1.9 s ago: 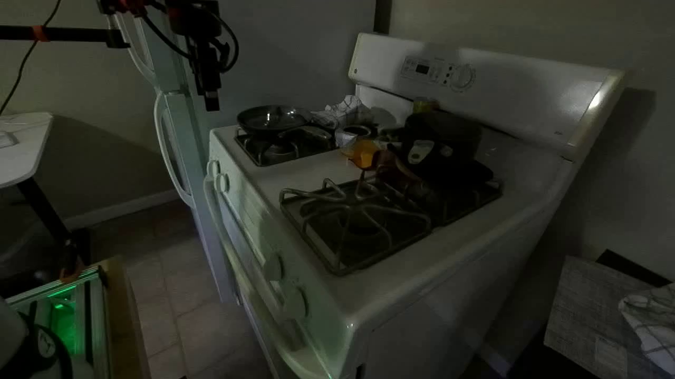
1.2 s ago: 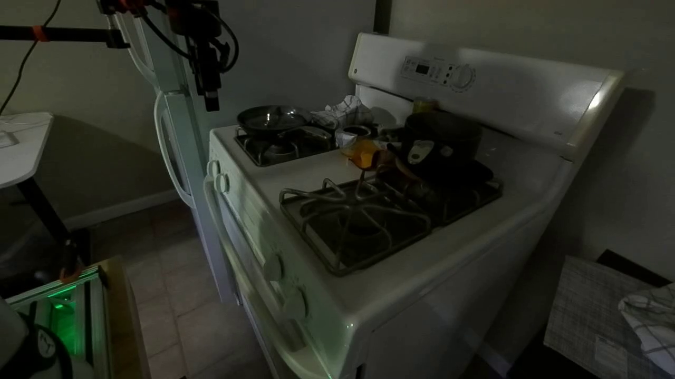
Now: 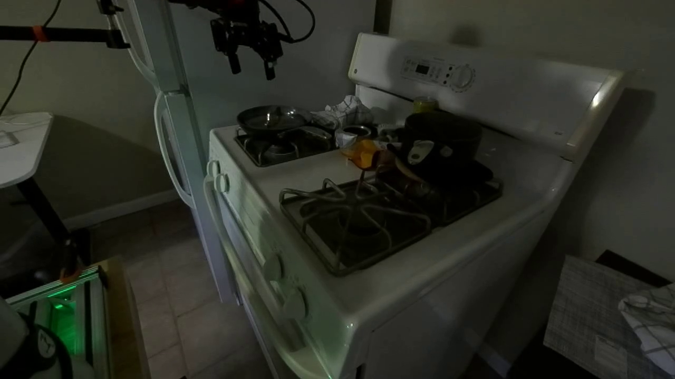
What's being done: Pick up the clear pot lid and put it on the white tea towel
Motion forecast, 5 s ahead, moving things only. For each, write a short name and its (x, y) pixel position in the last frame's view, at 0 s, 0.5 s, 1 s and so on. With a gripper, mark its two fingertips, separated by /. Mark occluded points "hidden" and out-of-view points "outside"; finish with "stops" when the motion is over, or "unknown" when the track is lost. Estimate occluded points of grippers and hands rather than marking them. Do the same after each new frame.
gripper: (271, 79)/(239, 74) (277, 78)/(242, 74) (273, 87)/(239, 84) (278, 108)/(249, 106) (271, 115)/(259, 114) (279, 117)/(259, 116) (273, 118)/(267, 118) (273, 116)/(267, 115) (274, 100)/(268, 99) (278, 97)/(272, 96) (269, 116)/(263, 115)

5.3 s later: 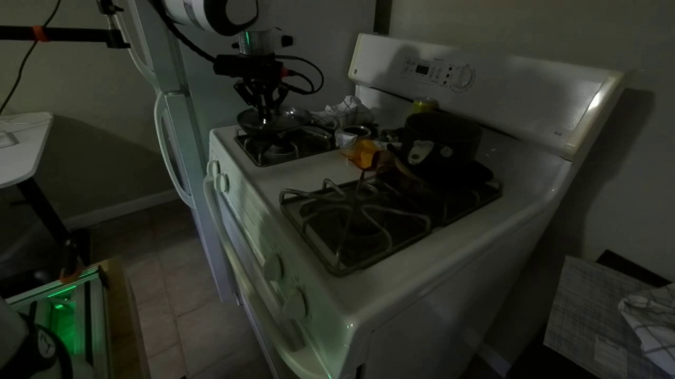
clear glass pot lid: (276, 118) (275, 118) (274, 118) (274, 118) (275, 111) (280, 97) (290, 84) (298, 84) (321, 83) (338, 89) (346, 93)
gripper: (270, 119)/(264, 119) (272, 121)/(253, 119) (278, 123)/(252, 119) (275, 120)/(267, 119) (276, 117)/(270, 116) (278, 90)/(271, 89) (291, 79)/(285, 78) (299, 80)/(293, 79) (324, 77)/(318, 76) (339, 85)/(334, 84) (346, 89)/(342, 87)

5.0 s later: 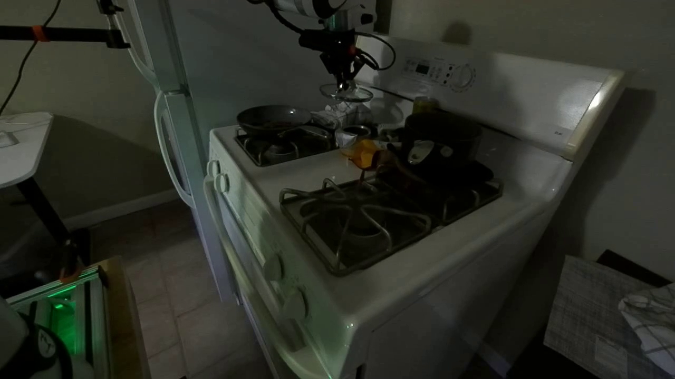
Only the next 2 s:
gripper: (346, 89)/(342, 87) (341, 96)/(337, 94) (335, 107)/(330, 105) (347, 96)/(342, 95) (343, 100)/(338, 99)

